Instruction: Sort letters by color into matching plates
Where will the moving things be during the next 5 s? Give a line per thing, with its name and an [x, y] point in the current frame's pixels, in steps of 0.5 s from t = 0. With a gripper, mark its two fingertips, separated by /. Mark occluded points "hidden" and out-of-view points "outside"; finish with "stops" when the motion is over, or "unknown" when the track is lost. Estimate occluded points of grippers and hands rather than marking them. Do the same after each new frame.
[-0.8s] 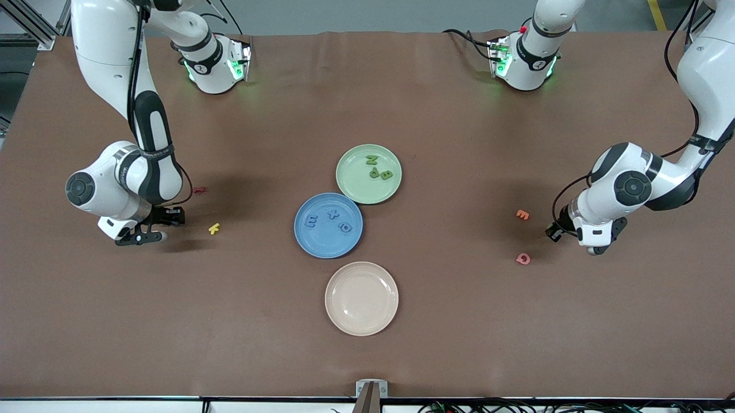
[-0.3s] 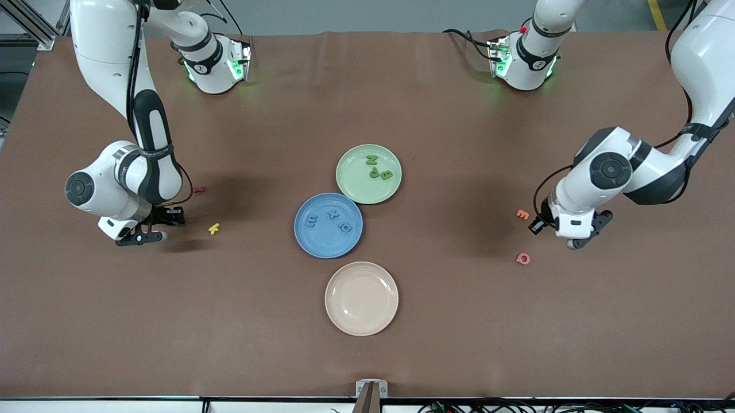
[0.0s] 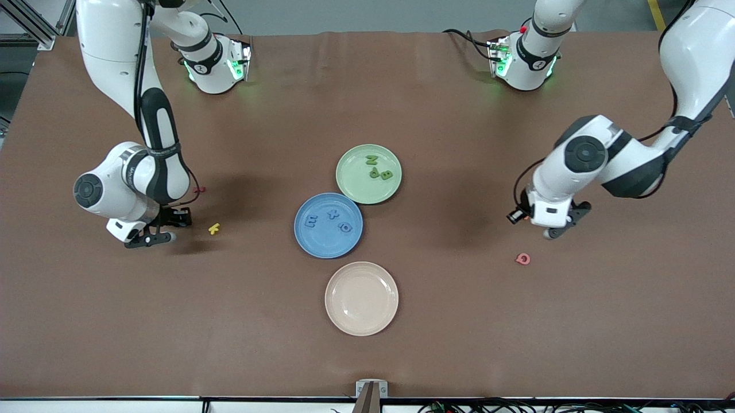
robot's left gripper: [513, 218]/[520, 213] [446, 190]/[453, 184] [397, 162]/[404, 157] [385, 161]/[391, 156] [381, 171]/[388, 165] [377, 182]/[397, 165] [408, 214]/[430, 195] [448, 238]/[474, 221] [478, 251]/[507, 237] [503, 247]/[536, 235] [568, 206]/[608, 199]
robot's right gripper: [179, 224]/[190, 222] [209, 228]/[220, 226] [243, 227]/[256, 228] [295, 225]/[307, 227] [310, 233]/[321, 235] [317, 238]/[329, 240] [314, 235]/[339, 238] [305, 200]/[339, 203] [242, 145]/[284, 146] [159, 114]/[203, 113] [126, 129]/[167, 128]

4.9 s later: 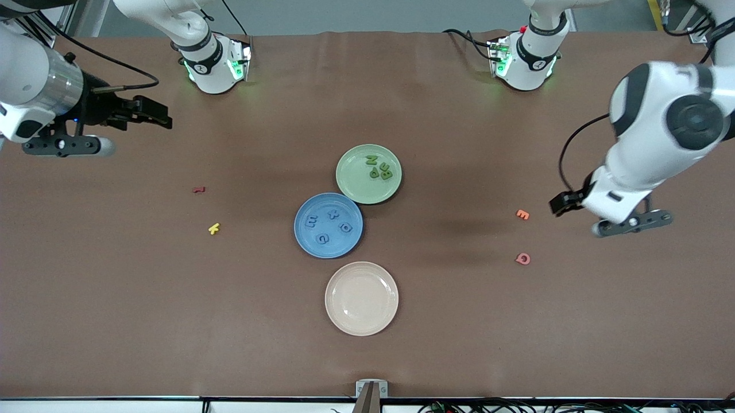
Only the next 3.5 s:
robot's left gripper: [559, 212]/[598, 205] [606, 161]/[651, 155] [601, 141]/[649, 137] [615, 131]/[664, 125] [602, 126]/[649, 122] stops
robot's right gripper: [129, 126]/[171, 124] [112, 146]/[154, 147] [110, 149]/[153, 150] [108, 151]/[152, 152] [94, 155]/[138, 156] [64, 151]/[108, 155] [31, 155]/[79, 153] [33, 155]/[81, 152]

